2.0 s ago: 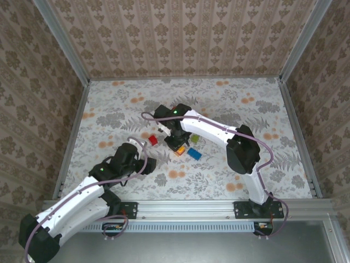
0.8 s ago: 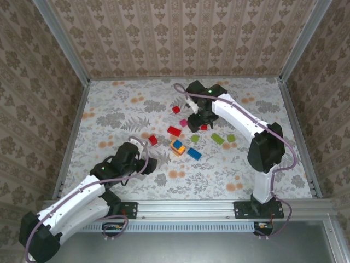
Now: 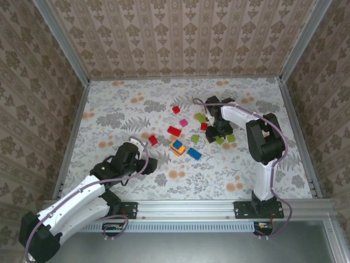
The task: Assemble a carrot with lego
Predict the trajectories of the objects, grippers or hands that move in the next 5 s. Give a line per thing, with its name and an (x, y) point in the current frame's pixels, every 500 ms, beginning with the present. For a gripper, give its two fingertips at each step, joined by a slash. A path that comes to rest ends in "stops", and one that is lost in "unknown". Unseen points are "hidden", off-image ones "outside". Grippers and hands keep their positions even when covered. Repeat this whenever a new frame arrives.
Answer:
long green lego brick: (217, 139) (214, 138) (206, 133) (185, 134) (180, 139) (182, 138) (183, 136) (182, 139) (180, 141) stops
robot's right gripper: (210, 141)/(221, 137) (211, 141)/(218, 139) (204, 135)/(210, 132) (178, 135)/(183, 131) (175, 142)/(180, 138) (177, 141)/(182, 136) (179, 135)/(183, 131) (178, 142)/(183, 138) (176, 144)/(180, 140) stops

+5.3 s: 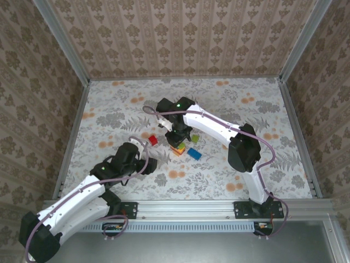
robot's right gripper: (173, 146)/(178, 142) (173, 146)/(178, 142) (173, 147)/(177, 143) (173, 148)/(177, 144) (173, 149)/(179, 143) (173, 142)/(183, 132) (196, 129)/(208, 123) (197, 128)/(209, 126) (197, 125)/(208, 125) (198, 125)/(206, 125) (201, 127)/(207, 128)

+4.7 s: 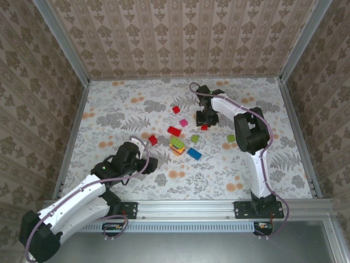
orange, yellow and blue lego stack: (178, 148) (178, 148) (178, 148) (178, 147) (178, 147) (179, 149) (179, 150) (181, 151) (183, 153) (185, 155) (186, 156)
long green lego brick: (177, 143) (177, 143) (177, 143) (177, 142) (178, 141) (178, 143) (179, 143) (181, 144) (182, 146) (185, 150) (186, 151)
small red lego brick: (204, 127) (206, 128) (206, 129) (204, 130) (203, 131) (203, 131) (203, 132) (203, 134) (201, 137) (196, 144) (195, 146)
robot's left gripper: (142, 156)/(156, 160) (148, 151)/(164, 158) (161, 147)/(175, 158) (166, 134)/(178, 148) (171, 133)/(181, 148) (175, 137)/(182, 151) (178, 140)/(182, 149) (180, 142)/(183, 150) (181, 145)/(183, 151) (185, 150)/(187, 156) (186, 150)/(187, 156)
robot's right gripper: (199, 126)/(206, 126) (202, 128)/(207, 128) (201, 127)/(207, 126) (198, 129)/(203, 128) (198, 129)/(203, 128) (197, 130)/(202, 129) (197, 131)/(202, 131) (197, 132)/(202, 131) (194, 136)/(199, 134) (190, 144)/(196, 142) (188, 145)/(194, 144)

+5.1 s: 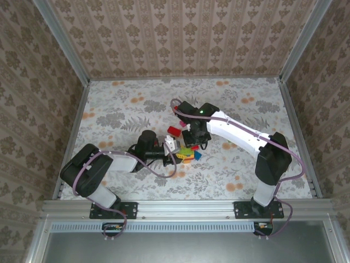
small red lego brick: (195, 146) (193, 147) (193, 147) (194, 148) (195, 149) (195, 149) (195, 149) (195, 148) (195, 147) (200, 147) (217, 151)
robot's right gripper: (188, 146)/(194, 145) (187, 147)/(193, 146) (187, 147)/(193, 145) (189, 148)/(195, 147) (188, 148)/(194, 147) (189, 148)/(195, 147) (189, 147)/(195, 146) (189, 147)/(195, 146) (190, 145)/(196, 144) (191, 144)/(197, 143) (213, 151)/(219, 151)

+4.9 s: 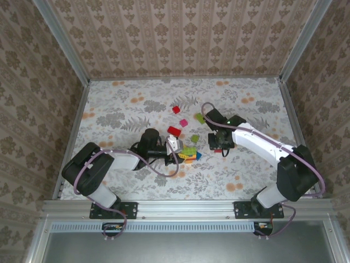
small red lego brick: (218, 150) (216, 155) (215, 160) (215, 161) (215, 161) (215, 161) (215, 161) (215, 161) (215, 161) hidden hidden
robot's right gripper: (212, 148)/(218, 148) (211, 158)/(217, 158) (209, 157)/(218, 157) (209, 159)/(219, 159) (208, 160)/(217, 160) (208, 160)/(218, 160) (209, 162)/(217, 162) (209, 162)/(216, 162) (210, 163)/(216, 163) (201, 147)/(206, 147) (194, 151)/(200, 150)

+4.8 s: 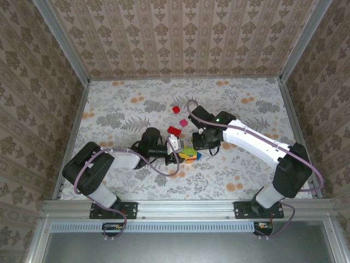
robot's left gripper: (189, 150)/(189, 156) (189, 150)/(189, 157) (189, 150)/(189, 157) (189, 150)/(189, 156) (189, 150)/(190, 156) (189, 150)/(190, 157) (189, 150)/(190, 157) (188, 152)/(189, 159) (188, 152)/(189, 159) (188, 152)/(189, 161) (186, 148)/(188, 166)
robot's right gripper: (196, 148)/(201, 148) (194, 152)/(199, 151) (192, 152)/(198, 152) (192, 152)/(198, 151) (193, 153)/(198, 152) (191, 153)/(199, 152) (187, 152)/(199, 152) (186, 152)/(198, 151) (186, 152)/(200, 150) (188, 149)/(204, 147) (195, 154)/(210, 152)

